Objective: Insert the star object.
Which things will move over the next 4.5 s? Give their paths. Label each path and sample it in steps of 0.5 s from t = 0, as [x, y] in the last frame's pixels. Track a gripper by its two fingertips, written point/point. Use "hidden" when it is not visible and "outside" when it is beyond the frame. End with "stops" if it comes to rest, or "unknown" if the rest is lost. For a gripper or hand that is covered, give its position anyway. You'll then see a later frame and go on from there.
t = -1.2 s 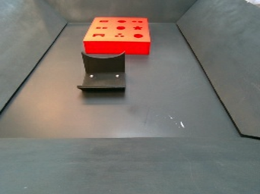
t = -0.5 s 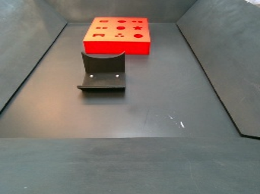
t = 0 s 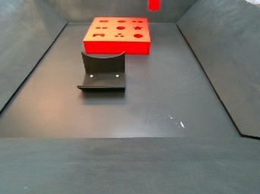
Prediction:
red star-shaped peg: [154, 4] [150, 8] [144, 9] [139, 12] [137, 15] [139, 15] [138, 16] [138, 18] [138, 22] [139, 26]
robot gripper: outside outside outside [135, 1]/[145, 5] [133, 4]/[143, 10] [135, 3]/[145, 9] [134, 5]/[144, 11] [134, 7]/[144, 13] [134, 12]/[144, 18] [135, 17]/[145, 22]

